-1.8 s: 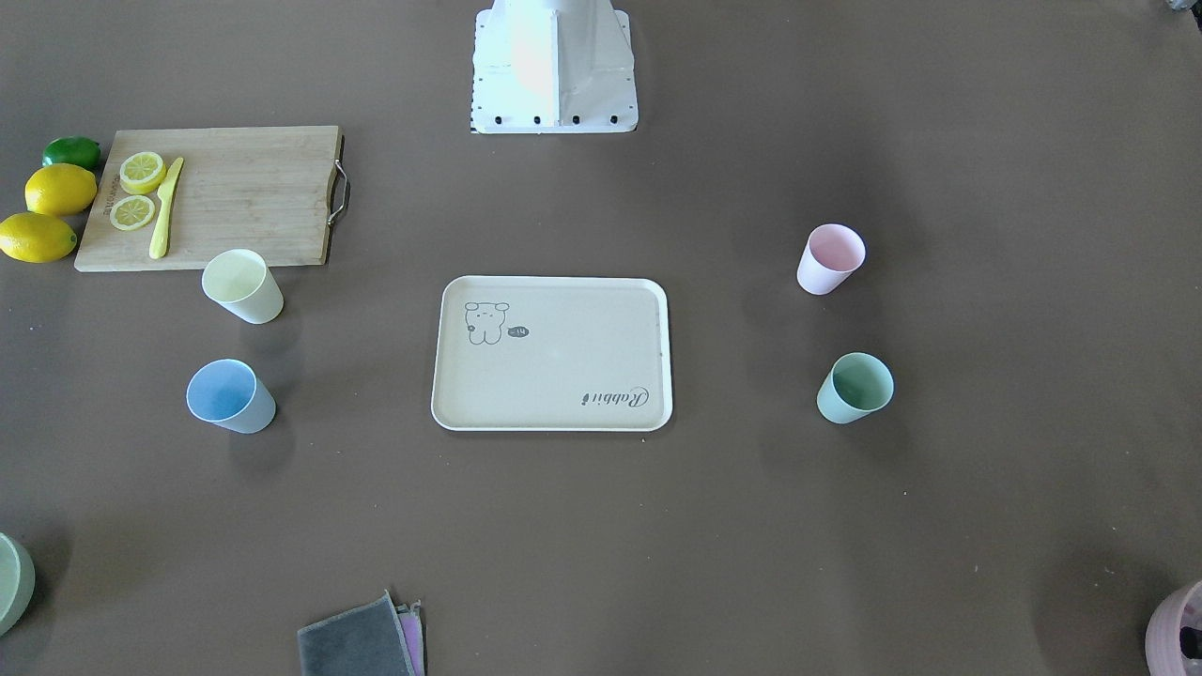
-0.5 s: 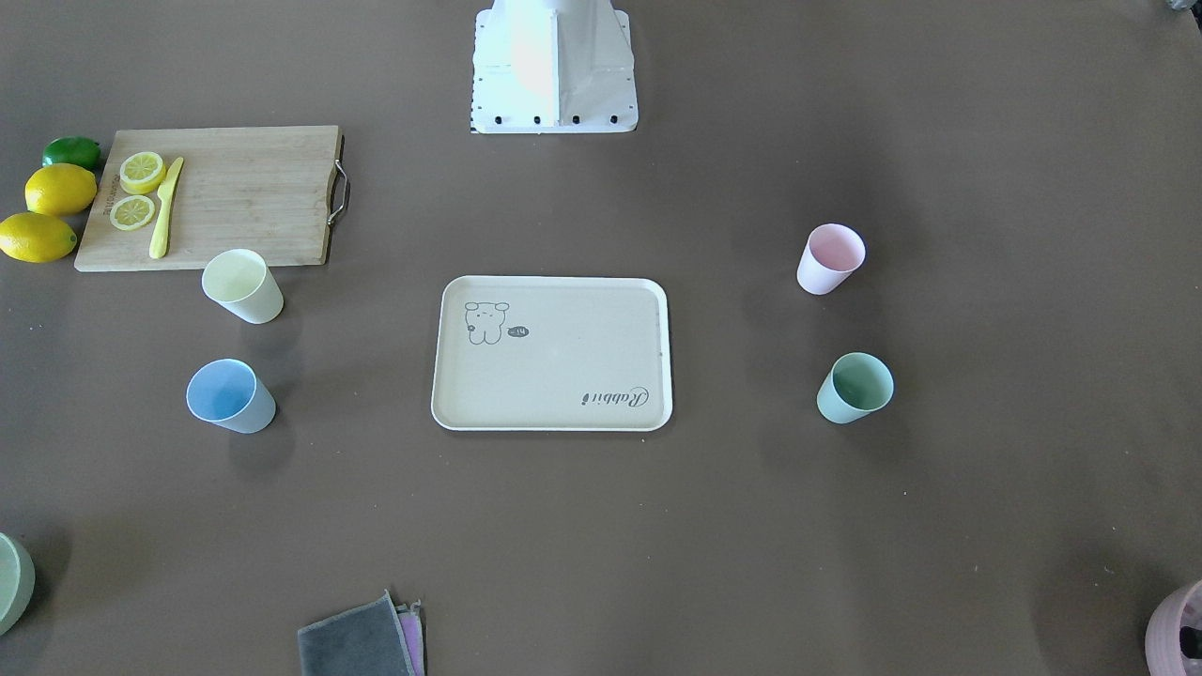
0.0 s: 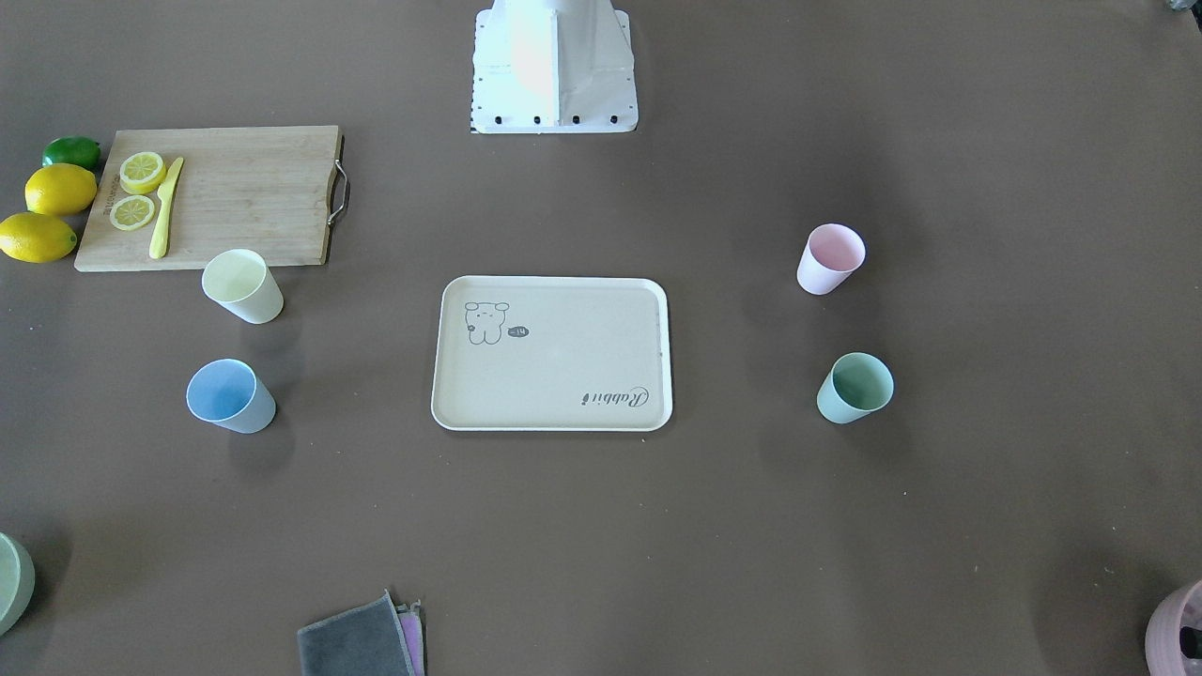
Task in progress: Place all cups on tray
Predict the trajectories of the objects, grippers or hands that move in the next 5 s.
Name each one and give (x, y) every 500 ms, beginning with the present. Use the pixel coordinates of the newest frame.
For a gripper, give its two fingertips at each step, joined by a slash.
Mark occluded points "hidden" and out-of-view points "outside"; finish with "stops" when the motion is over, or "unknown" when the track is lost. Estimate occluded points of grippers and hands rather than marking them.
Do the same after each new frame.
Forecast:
pale yellow cup: (242, 285) (242, 285) (242, 285) (242, 285) (242, 285) (242, 285) (242, 285) (244, 286) (246, 287) (249, 282) (286, 279)
robot's left gripper: outside outside outside outside outside outside/(1172, 270) (1114, 270)/(1049, 266) (1061, 266)/(997, 259) (1043, 266)/(978, 258) (1033, 269)/(968, 260) (1017, 272)/(953, 264)
robot's right gripper: outside outside outside outside (141, 278)/(70, 289) (216, 268)/(147, 278) (227, 268)/(158, 278) (241, 271)/(175, 280) (244, 281)/(212, 286) (224, 283)/(222, 283) (286, 283)/(284, 283)

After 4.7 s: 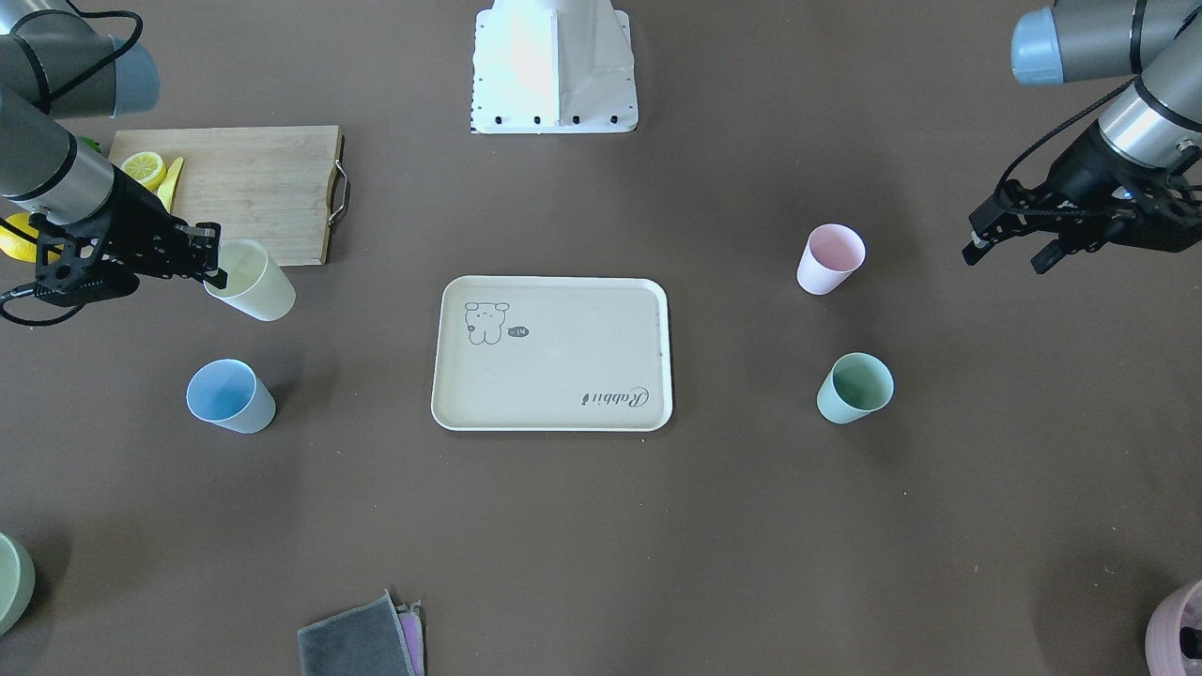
pale yellow cup: (250, 280) (302, 278) (355, 276) (407, 274) (429, 279) (450, 284) (461, 288) stops
pink cup: (830, 259) (830, 259) (830, 259) (830, 259) (830, 259) (830, 259) (826, 258) (816, 256) (782, 261) (705, 279) (635, 295)
robot's left gripper: (1033, 270)/(968, 261) (996, 271)/(932, 264) (912, 261)/(850, 253) (888, 270)/(830, 261) (876, 271)/(826, 263) (871, 271)/(828, 264) (864, 271)/(832, 266) (839, 264)/(837, 264) (793, 266)/(791, 266) (721, 288)/(719, 289) (654, 291)/(652, 291)
robot's right gripper: (227, 283)/(225, 283) (324, 281)/(321, 281) (377, 276)/(374, 276) (386, 276)/(384, 276) (404, 271)/(402, 271) (427, 283)/(425, 283) (440, 286)/(438, 287) (456, 283)/(424, 286) (462, 272)/(394, 279) (418, 294)/(348, 297) (335, 320)/(262, 325)

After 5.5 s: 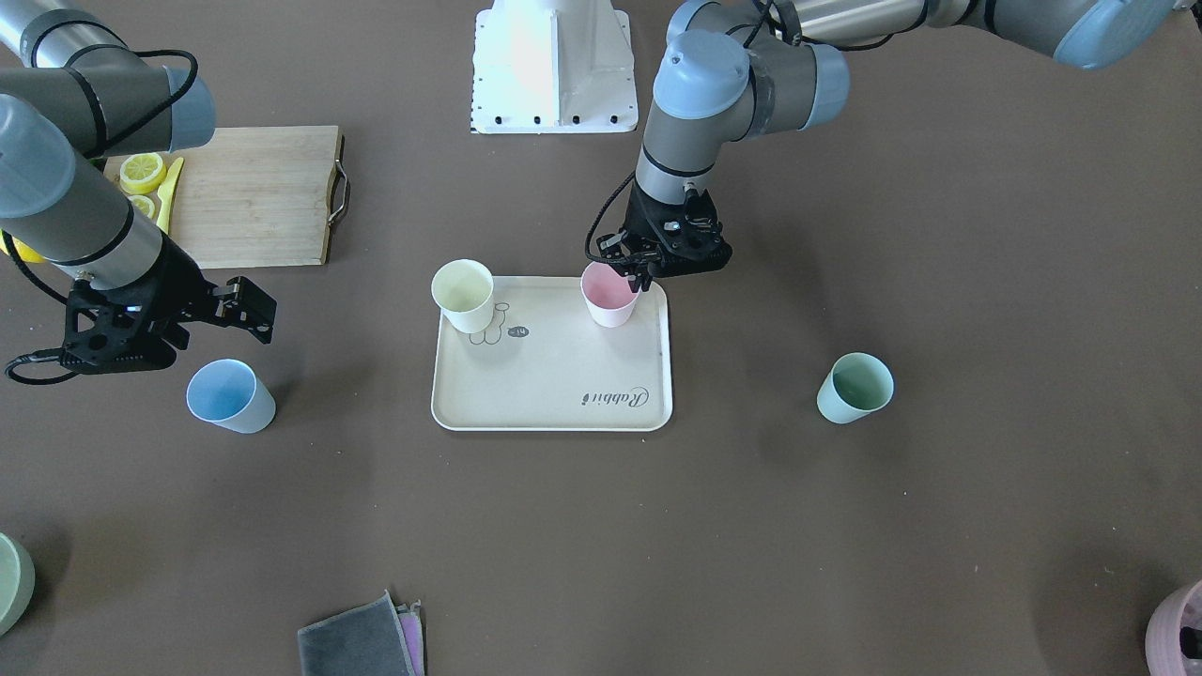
blue cup: (229, 396) (229, 396) (229, 397) (228, 397) (228, 398) (258, 397) (309, 396) (369, 383) (427, 370) (436, 368) (453, 368)
robot's left gripper: (641, 289)/(633, 290) (655, 284)/(609, 290) (668, 281)/(603, 288) (678, 283)/(612, 289) (707, 287)/(638, 291) (805, 304)/(732, 303) (923, 340)/(847, 333) (935, 387)/(865, 378) (932, 402)/(865, 394) (898, 393)/(837, 386) (863, 393)/(851, 392)
robot's right gripper: (270, 336)/(194, 342) (214, 369)/(135, 375) (212, 386)/(135, 393) (230, 388)/(161, 396) (211, 402)/(202, 403) (214, 403)/(211, 404) (283, 400)/(281, 400) (378, 378)/(376, 378) (405, 371)/(402, 371) (413, 368)/(411, 368) (431, 367)/(428, 367)

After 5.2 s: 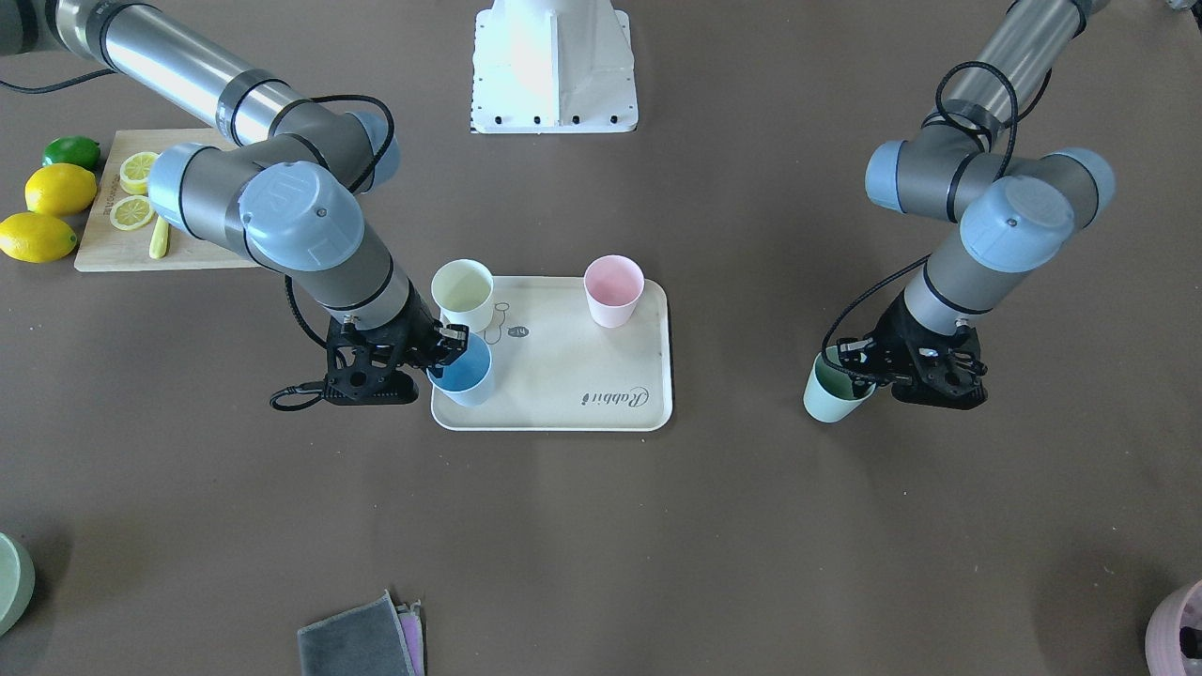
green cup: (839, 383) (836, 375) (773, 366) (703, 357) (669, 360) (634, 363) (618, 364) stops
robot's left gripper: (859, 393)/(856, 393) (861, 386)/(859, 385) (800, 374)/(798, 374) (709, 365)/(706, 365) (654, 362)/(652, 362) (643, 365)/(634, 366) (669, 369)/(623, 371) (782, 328)/(706, 327) (998, 324)/(918, 326) outside/(1167, 315) outside
robot's right gripper: (438, 369)/(436, 369) (449, 371)/(446, 371) (459, 374)/(439, 375) (446, 383)/(381, 385) (379, 405)/(303, 410) (304, 420)/(227, 425) (236, 425)/(159, 431) (170, 402)/(93, 408) (18, 365)/outside outside outside

